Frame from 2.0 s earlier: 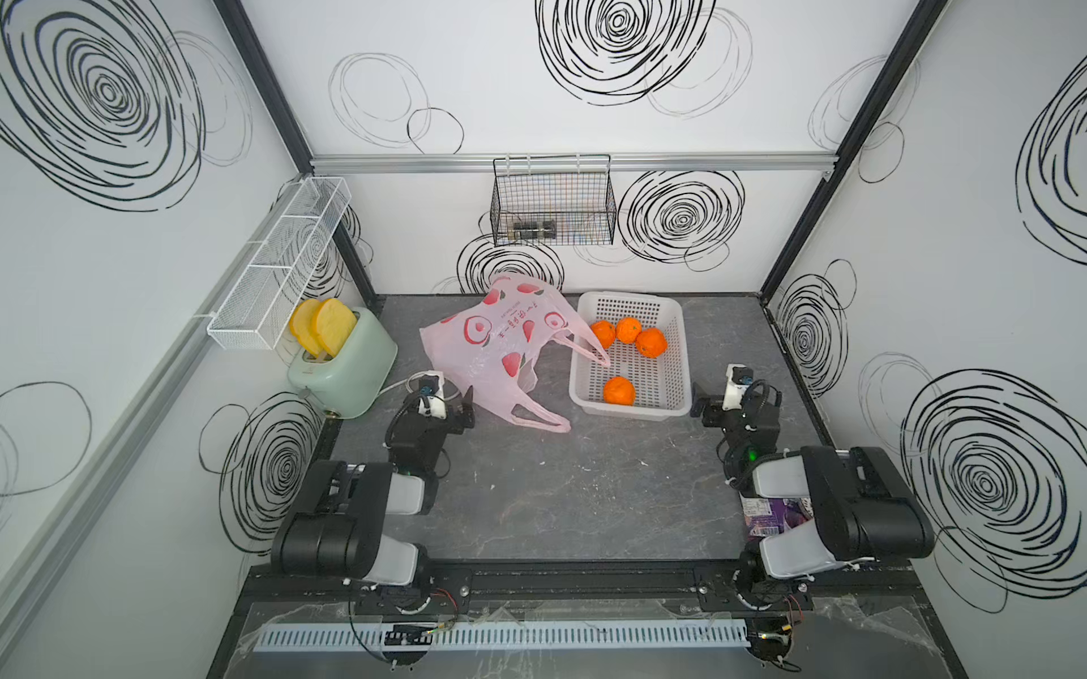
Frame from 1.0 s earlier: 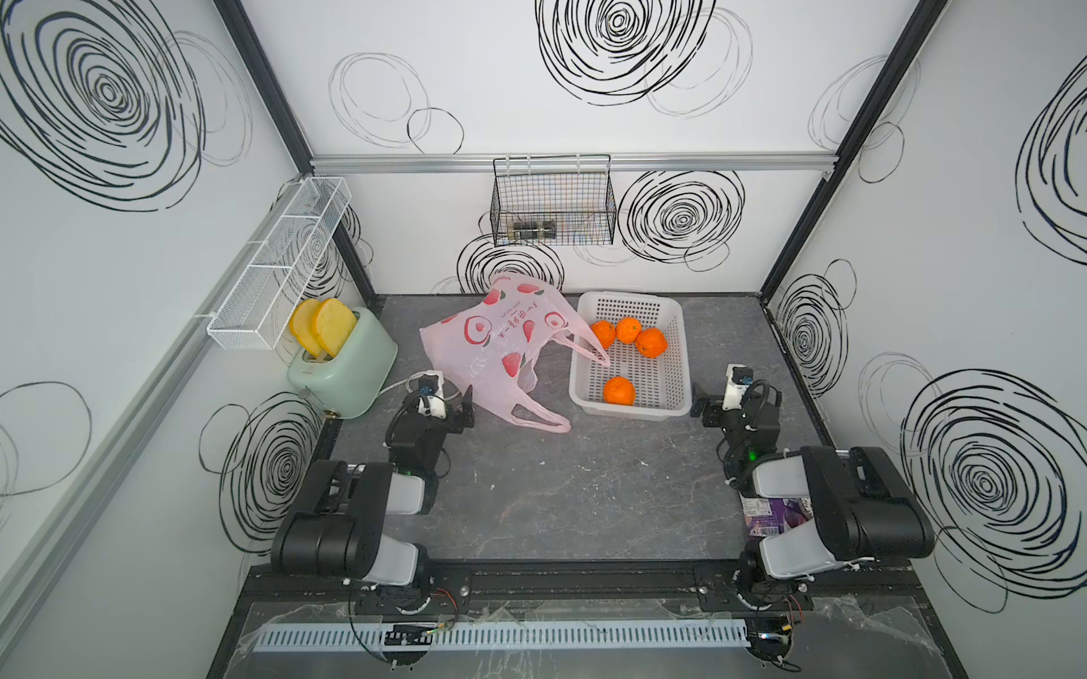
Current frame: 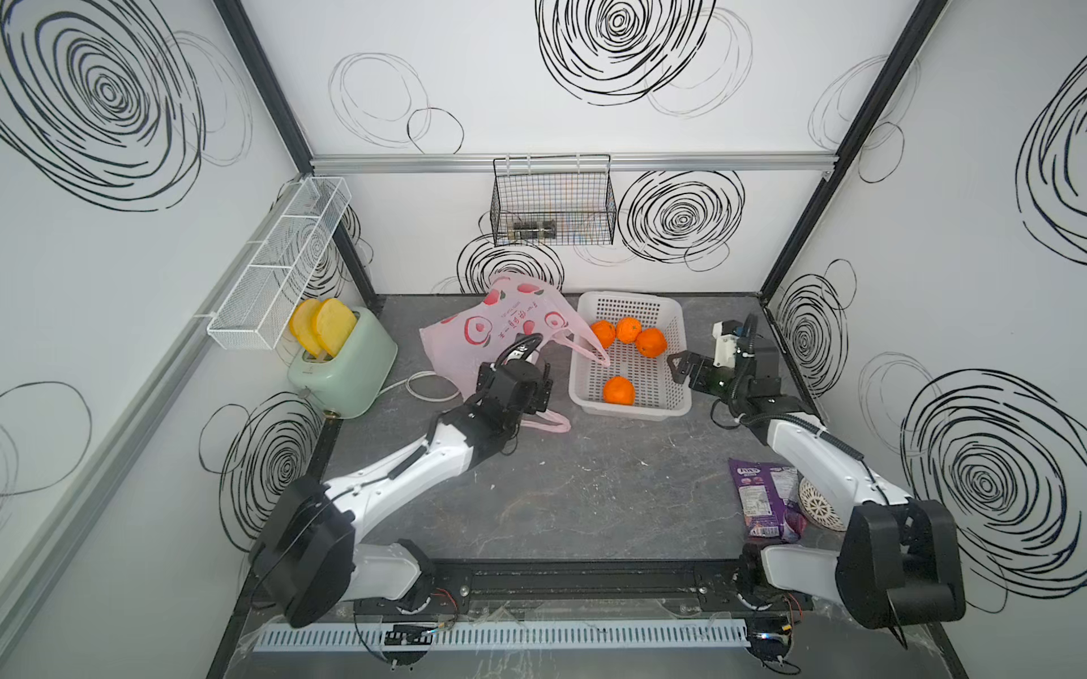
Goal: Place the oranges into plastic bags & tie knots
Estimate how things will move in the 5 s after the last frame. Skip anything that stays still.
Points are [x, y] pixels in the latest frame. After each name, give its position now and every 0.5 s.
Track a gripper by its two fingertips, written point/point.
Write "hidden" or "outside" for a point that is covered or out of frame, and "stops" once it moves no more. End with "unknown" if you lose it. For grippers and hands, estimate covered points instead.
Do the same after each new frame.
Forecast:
pink plastic bag: [508, 346] [508, 346] [506, 345] [505, 344] [508, 348] [515, 362] [533, 375] [536, 368] stops
white plastic basket: [630, 355] [630, 355] [630, 355] [630, 355] [630, 355] [634, 355] [654, 356] stops
orange: [618, 392] [618, 392] [618, 392] [618, 392] [618, 392] [622, 392] [645, 396] [645, 396] [645, 396] [648, 390] [652, 373]
left gripper: [542, 358]/[549, 367] [516, 352]/[510, 367] [510, 334]/[498, 348] [523, 342]/[513, 355] [543, 339]/[540, 348] [523, 351]/[521, 362] [523, 355]/[523, 363] [527, 349]/[527, 358] stops
right gripper: [669, 356]/[673, 375] [663, 361]/[668, 378] [659, 358]/[666, 375] [665, 353]/[670, 368] [676, 351]/[676, 363] [683, 355]/[683, 365] [698, 350]/[698, 360] [649, 357]/[647, 373] [636, 370]/[637, 393] [640, 369]/[640, 389] [643, 347]/[645, 368]

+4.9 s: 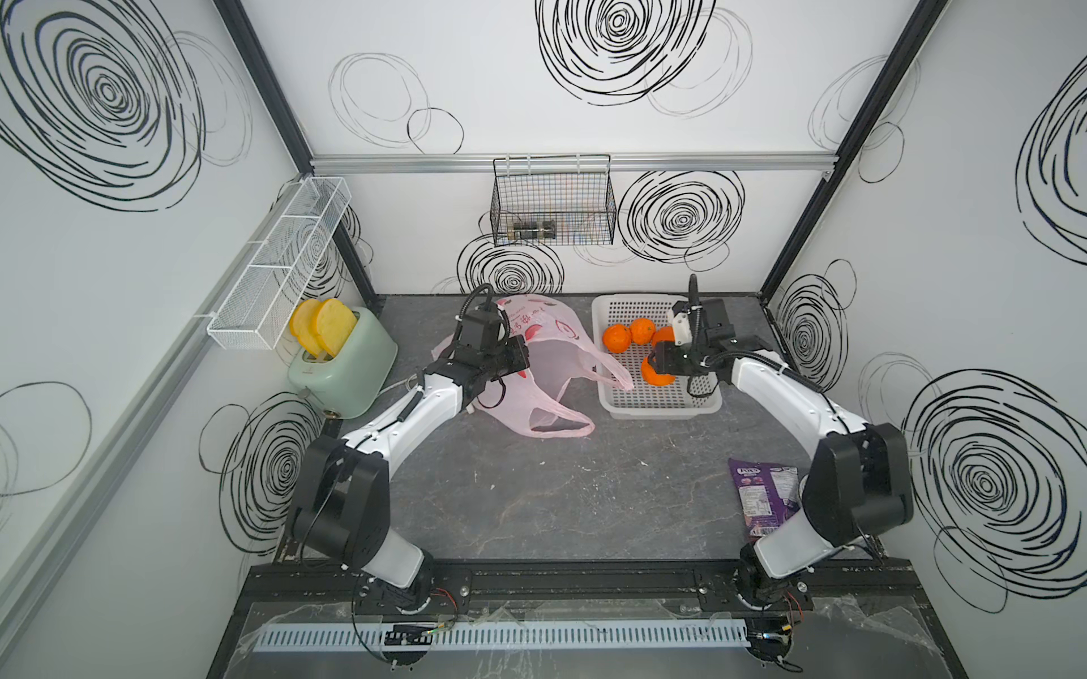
orange: [657, 370] [630, 384] [650, 372] [652, 362] [649, 359] [650, 360] [642, 349] [591, 368] [557, 373] hidden hidden
left gripper: [525, 343]/[527, 351] [532, 341]/[533, 350] [532, 342]/[533, 351] [532, 344]/[533, 352] [531, 346]/[533, 354] [530, 348]/[532, 356] [530, 348]/[532, 356] [537, 352]/[539, 360] [547, 357]/[548, 363] [555, 359]/[555, 365] [543, 362]/[543, 369]
right gripper: [652, 351]/[652, 370] [605, 331]/[617, 358] [631, 343]/[636, 367] [644, 353]/[645, 375] [644, 353]/[644, 375] [641, 347]/[641, 369] [636, 341]/[636, 360] [587, 360]/[586, 380] [554, 368]/[554, 389] [554, 368]/[558, 390] [569, 363]/[569, 381]

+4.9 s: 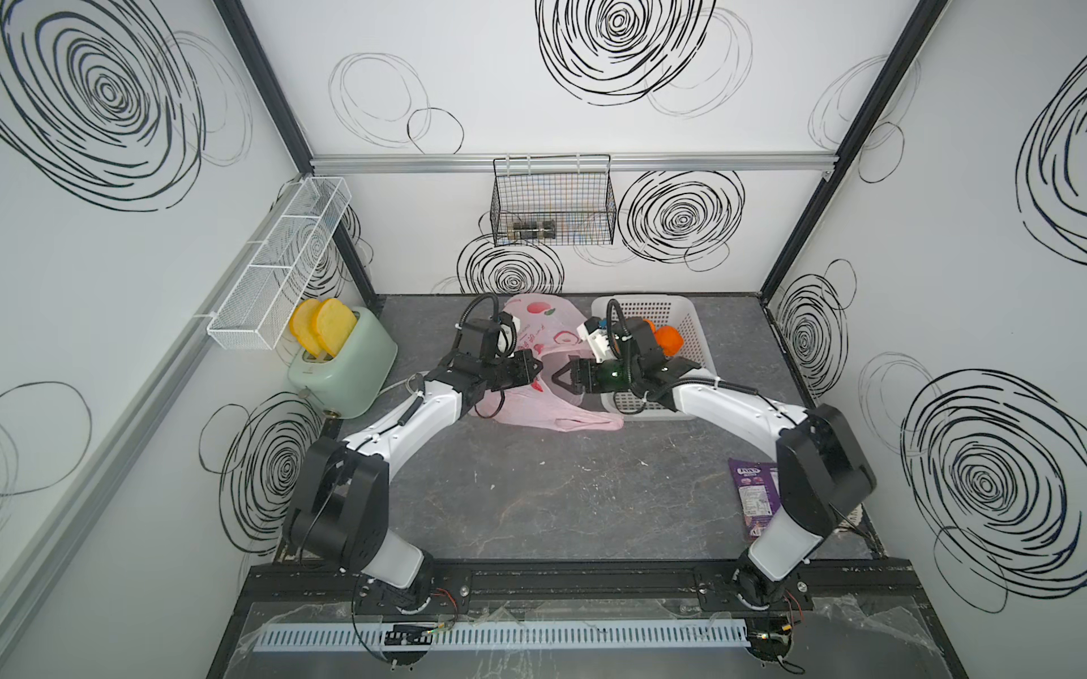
orange: [668, 341] [668, 341] [668, 343] [665, 340] [667, 343] [641, 348] hidden hidden hidden hidden hidden
right gripper: [555, 368]/[555, 385] [621, 343]/[621, 363] [653, 328]/[652, 350] [655, 323]/[653, 345] [659, 327]/[656, 350] [637, 339]/[638, 359] [577, 364]/[580, 387] [539, 382]/[546, 405] [563, 372]/[572, 391] [623, 335]/[626, 352] [639, 319]/[637, 336]

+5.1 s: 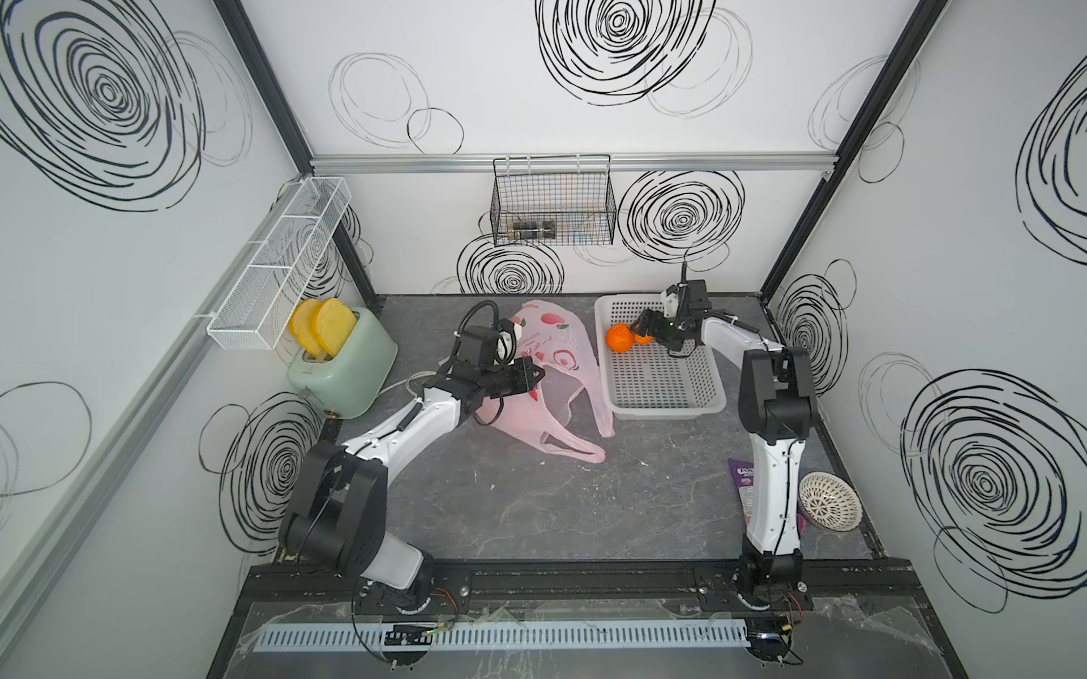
orange: [645, 331] [645, 331] [650, 344] [591, 389] [551, 389] hidden hidden hidden hidden hidden hidden
orange: [620, 338] [620, 338] [620, 338] [620, 338] [620, 338] [620, 338] [620, 338] [620, 338] [620, 338] [605, 366] [566, 385]
right gripper: [639, 317]/[635, 334] [644, 317]/[640, 334] [648, 329]/[645, 346] [591, 378]/[590, 396] [552, 378]/[552, 399] [542, 372]/[545, 392] [603, 342]/[607, 362] [622, 328]/[622, 347] [618, 326]/[618, 345] [606, 356]/[607, 375] [567, 377]/[567, 396]

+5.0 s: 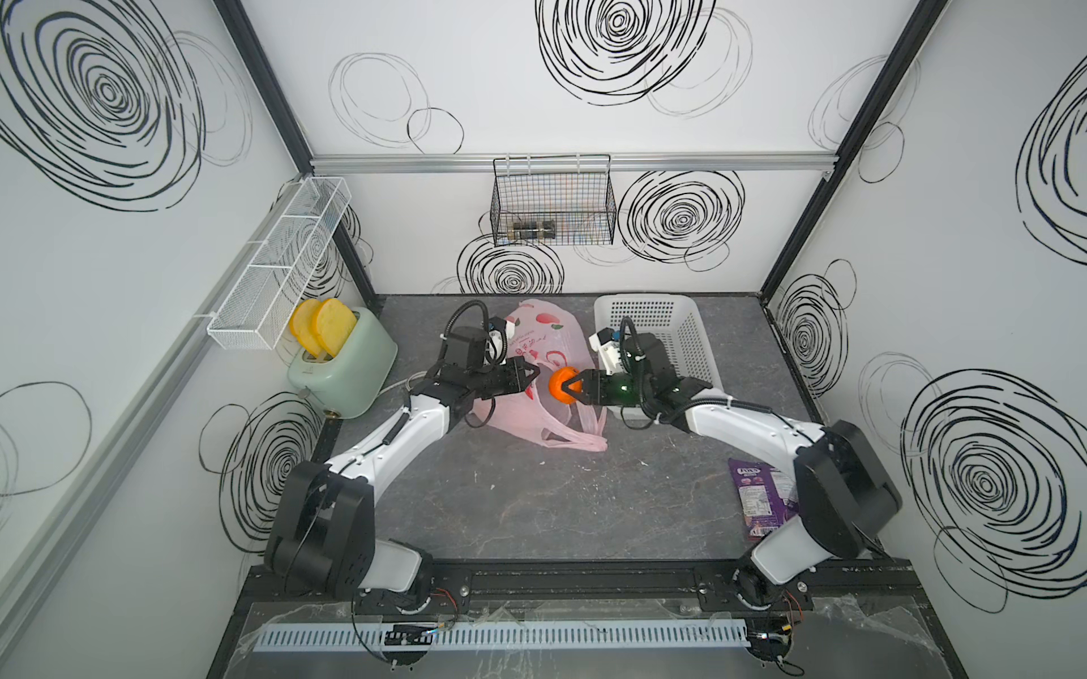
white plastic basket: [657, 356] [657, 356] [657, 356] [660, 354] [680, 348] [707, 339] stops
orange: [566, 385] [542, 390] [548, 387] [550, 389] [551, 392] [552, 394] hidden hidden hidden hidden hidden
left gripper: [540, 367]/[540, 373] [535, 365]/[535, 372] [538, 365]/[538, 372] [536, 364]/[536, 371] [565, 371]/[559, 382] [619, 396]/[603, 410] [637, 421]/[618, 432] [643, 425]/[627, 434] [645, 422]/[635, 428] [643, 404]/[638, 411] [640, 388]/[635, 395]
right gripper: [567, 377]/[567, 396] [537, 364]/[541, 387] [567, 366]/[575, 386] [576, 370]/[580, 386] [608, 378]/[609, 393] [650, 401]/[651, 416] [656, 431]/[659, 446] [665, 441]/[669, 456] [663, 447]/[668, 462] [631, 468]/[636, 483] [594, 482]/[600, 496]

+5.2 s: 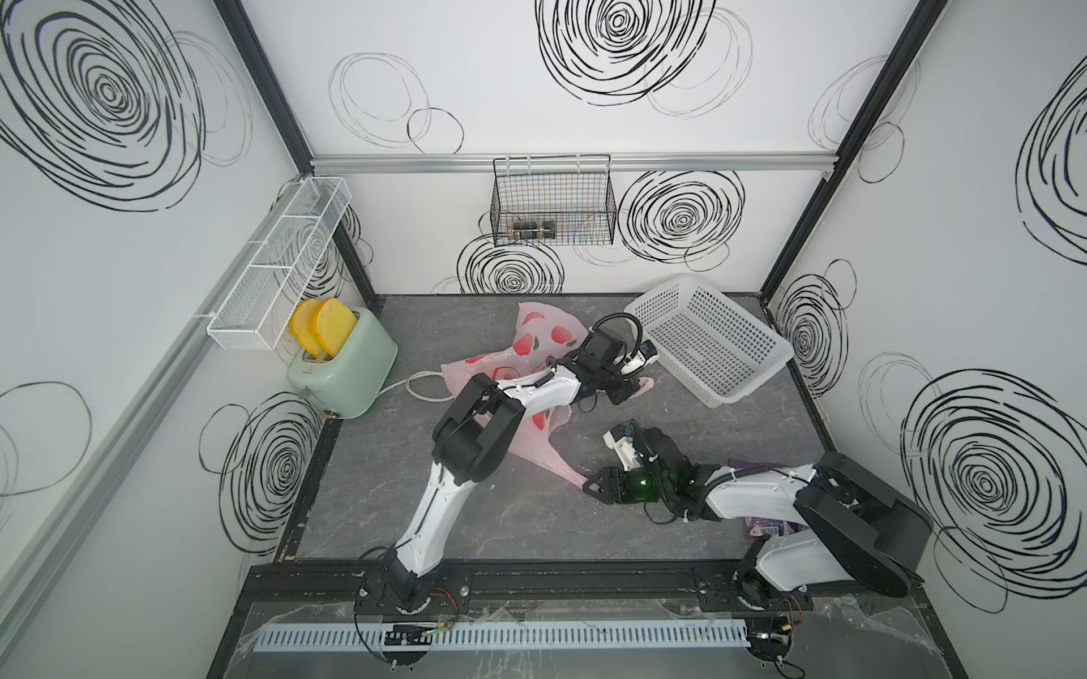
pink plastic bag: [528, 384] [530, 382] [542, 365] [567, 359] [577, 420] stops
left gripper: [639, 385]/[634, 392] [628, 351]/[625, 360] [559, 256]/[560, 265] [479, 244]/[482, 252] [520, 339]/[525, 373] [529, 323]/[531, 360] [520, 352]/[516, 381] [529, 380]/[520, 402] [531, 383]/[522, 402] [531, 375]/[522, 393] [540, 377]/[533, 389]
right gripper: [584, 484]/[591, 496] [600, 462]/[603, 470] [638, 366]/[640, 374] [688, 279]/[687, 287] [671, 343]/[680, 363] [617, 327]/[595, 349] [540, 337]/[539, 347] [515, 332]/[518, 342] [514, 322]/[518, 332] [521, 317]/[524, 328] [525, 317]/[528, 328]

